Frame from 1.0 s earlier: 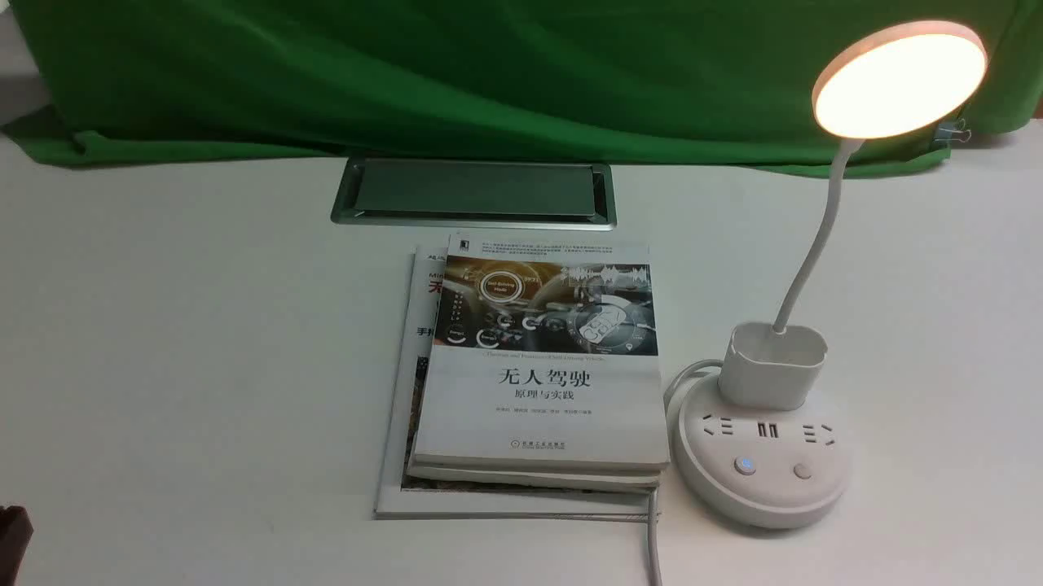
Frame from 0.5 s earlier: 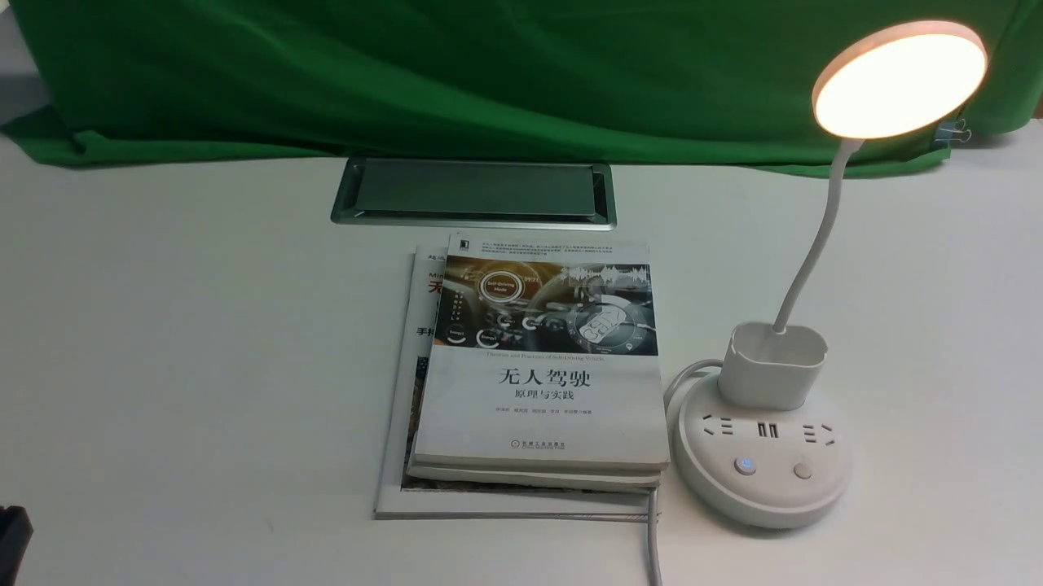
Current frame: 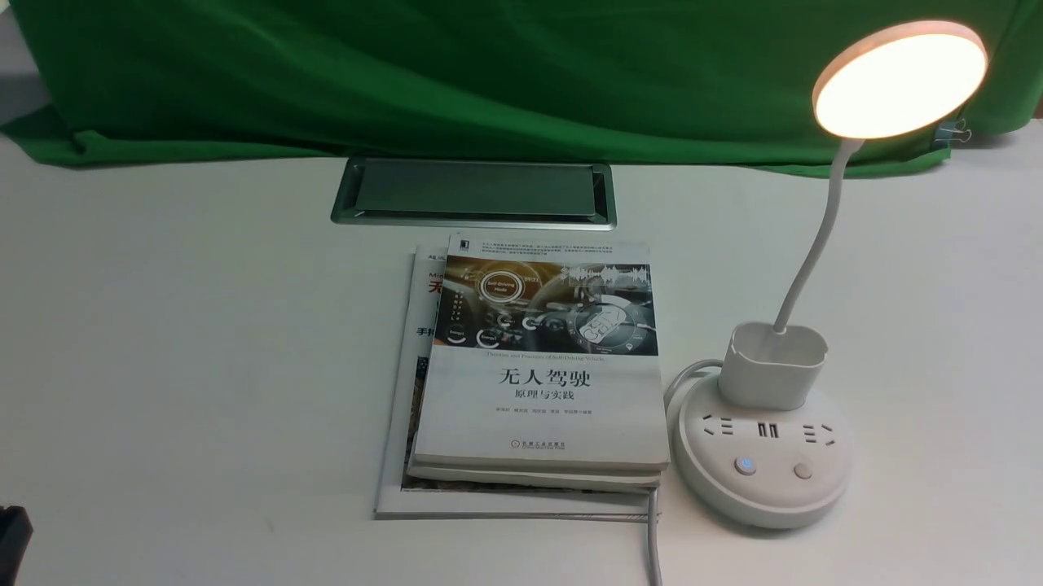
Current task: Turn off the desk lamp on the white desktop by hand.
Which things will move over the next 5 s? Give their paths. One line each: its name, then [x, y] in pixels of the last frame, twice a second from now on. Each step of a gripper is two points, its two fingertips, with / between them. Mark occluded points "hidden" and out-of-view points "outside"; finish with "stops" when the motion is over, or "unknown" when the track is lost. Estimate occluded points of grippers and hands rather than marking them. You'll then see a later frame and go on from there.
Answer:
robot's right gripper: outside outside outside [819, 463]/[825, 462] [793, 453]/[798, 452] [793, 466]/[798, 465] [798, 437]/[802, 436] [790, 458]/[794, 457] [800, 431]/[804, 430] [791, 458]/[795, 458] [838, 449]/[843, 448]

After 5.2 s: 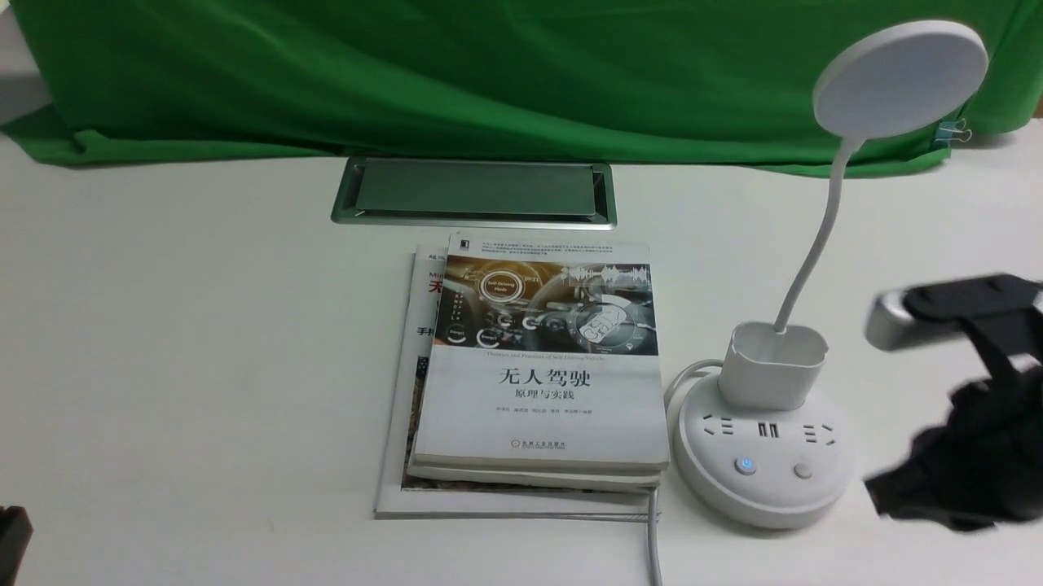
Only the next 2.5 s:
robot's right gripper: [888, 498]/[893, 497] [971, 474]/[977, 473] outside outside stops

